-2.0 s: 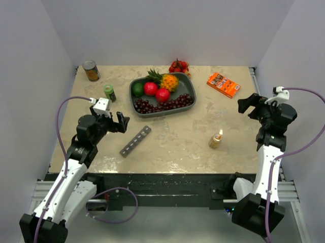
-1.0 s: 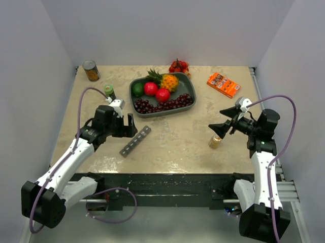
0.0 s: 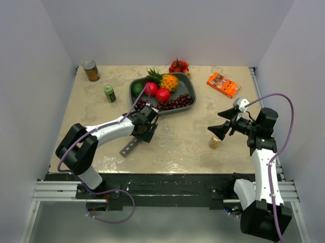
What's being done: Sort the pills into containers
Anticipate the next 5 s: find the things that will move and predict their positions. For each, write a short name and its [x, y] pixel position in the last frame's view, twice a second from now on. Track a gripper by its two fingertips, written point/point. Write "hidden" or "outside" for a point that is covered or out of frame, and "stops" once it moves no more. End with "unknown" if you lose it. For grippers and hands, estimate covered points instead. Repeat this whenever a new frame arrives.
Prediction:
gray weekly pill organizer: [136, 141] [136, 141] [136, 141] [134, 142] [149, 146] [165, 144] [173, 145] [175, 146] [173, 145] [171, 145] [171, 144]
robot's left gripper: [135, 134]/[147, 139] [133, 135]/[146, 141] [126, 145]/[139, 148] [130, 147]/[136, 148] [142, 150]/[148, 153] [160, 146]/[163, 152] [166, 147]/[168, 153] [168, 148]/[171, 154] [169, 147]/[171, 154] [164, 147]/[167, 153] [164, 145]/[168, 151]
robot's right gripper: [208, 127]/[218, 113] [208, 126]/[218, 113] [208, 127]/[218, 113] [208, 128]/[217, 114] [206, 133]/[212, 116] [193, 145]/[191, 126] [188, 149]/[184, 131] [183, 150]/[179, 133] [182, 150]/[178, 135] [191, 139]/[191, 122] [195, 134]/[198, 118]

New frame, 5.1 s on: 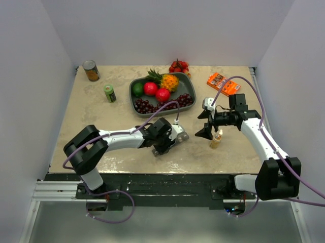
gray weekly pill organizer: [171, 144] [171, 144] [171, 144] [171, 144] [172, 144] [176, 150] stops
robot's left gripper: [164, 145]/[168, 151] [159, 142]/[167, 152] [159, 144]/[167, 153] [161, 145]/[166, 151] [162, 147]/[166, 153] [165, 152]/[169, 158] [168, 152]/[172, 159] [169, 150]/[173, 157] [169, 150]/[173, 157] [167, 149]/[171, 156] [166, 148]/[170, 156]
robot's right gripper: [195, 134]/[198, 118] [196, 135]/[198, 119] [196, 136]/[198, 120] [196, 136]/[198, 120] [196, 139]/[197, 122] [189, 152]/[185, 134] [186, 153]/[182, 136] [184, 154]/[180, 141] [183, 153]/[181, 144] [182, 152]/[180, 145] [180, 149]/[179, 143]

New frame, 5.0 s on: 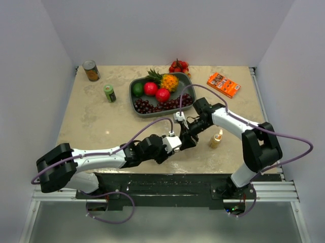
gray weekly pill organizer: [178, 149] [179, 150] [178, 150] [173, 145] [167, 140] hidden hidden [167, 140] stops
clear bottle of yellow pills: [215, 142] [215, 142] [215, 142] [215, 142] [215, 142] [215, 142] [215, 142] [215, 141] [215, 140] [194, 144] [172, 149]
small round bottle cap: [217, 137] [217, 137] [217, 137] [217, 137] [217, 137] [217, 137] [217, 137] hidden hidden hidden [167, 142]
robot's left gripper: [166, 148]/[170, 155] [167, 150]/[171, 158] [166, 150]/[170, 157] [159, 142]/[163, 149] [154, 136]/[164, 147] [168, 128]/[179, 141] [206, 136]/[209, 154] [219, 131]/[220, 148] [219, 136]/[220, 144] [204, 136]/[206, 144] [162, 141]/[166, 147]
robot's right gripper: [180, 149]/[179, 142] [180, 141]/[180, 133] [181, 139]/[183, 128] [194, 125]/[200, 112] [195, 125]/[201, 112] [206, 116]/[218, 105] [216, 109]/[231, 102] [216, 109]/[231, 102] [216, 109]/[230, 101] [214, 111]/[228, 102] [207, 130]/[212, 111]

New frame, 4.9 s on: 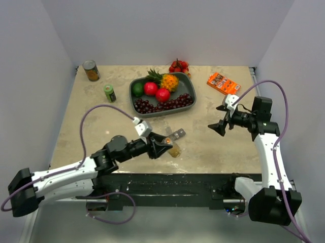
clear bottle of yellow pills: [173, 148] [167, 152] [177, 141] [183, 137] [185, 135] [189, 141] [189, 144] [190, 146] [190, 145] [191, 139] [190, 139]
small round bottle cap: [168, 141] [161, 145] [169, 134] [176, 130] [178, 130] [181, 138] [182, 143] [182, 145] [182, 143] [183, 136] [182, 135]
robot's left gripper: [168, 138]/[172, 144] [161, 143]/[165, 147] [170, 133]/[175, 136] [175, 129]/[181, 132] [176, 126]/[185, 131] [168, 135]/[174, 155] [181, 139]/[183, 159] [184, 139]/[185, 154] [183, 140]/[185, 148] [180, 137]/[186, 136] [167, 136]/[179, 136]
robot's right gripper: [208, 125]/[216, 108] [192, 155]/[189, 136] [187, 153]/[186, 136] [184, 150]/[183, 135] [183, 145]/[182, 136] [188, 149]/[187, 139] [190, 153]/[188, 143] [190, 154]/[188, 143] [190, 154]/[188, 144] [189, 148]/[190, 138] [189, 146]/[190, 136]

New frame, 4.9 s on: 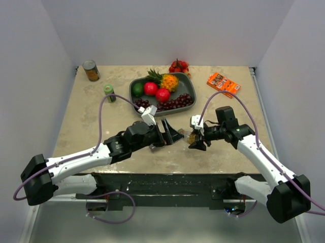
clear bottle of yellow pills: [190, 137] [190, 143] stops
small round bottle cap: [182, 133] [182, 141] stops
robot's left gripper: [171, 137]/[183, 135] [169, 139]/[173, 158] [185, 136]/[185, 152] [186, 139]/[187, 147] [182, 138]/[187, 138] [168, 135]/[179, 141] [174, 133]/[177, 153] [186, 136]/[186, 151] [186, 137]/[187, 146] [185, 135]/[190, 138] [177, 127]/[189, 134]
robot's right gripper: [189, 146]/[190, 136] [190, 151]/[189, 141] stops

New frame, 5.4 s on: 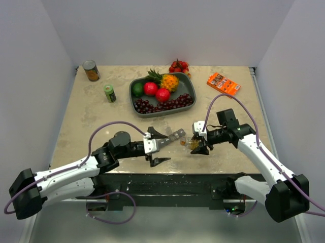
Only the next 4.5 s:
clear bottle of yellow pills: [191, 143] [191, 143] [192, 144] [193, 144] [193, 144] [192, 143] [192, 139] [199, 126] [210, 108] [210, 106]
small round bottle cap: [183, 141] [183, 141] [183, 142] [184, 142] [184, 141] [179, 137] hidden hidden [134, 146] [134, 146]
robot's left gripper: [167, 137]/[171, 157] [181, 134]/[181, 152] [185, 137]/[185, 148] [185, 139]/[186, 147] [182, 141]/[186, 144] [181, 141]/[185, 141] [152, 133]/[157, 131] [128, 147]/[134, 144] [121, 147]/[136, 141] [124, 131]/[139, 134]
robot's right gripper: [191, 152]/[190, 142] [191, 152]/[190, 142] [191, 152]/[190, 142] [191, 153]/[190, 143] [191, 152]/[190, 142] [191, 151]/[190, 141] [192, 148]/[192, 138] [198, 134]/[202, 125] [214, 111]/[221, 103] [197, 125]/[200, 114]

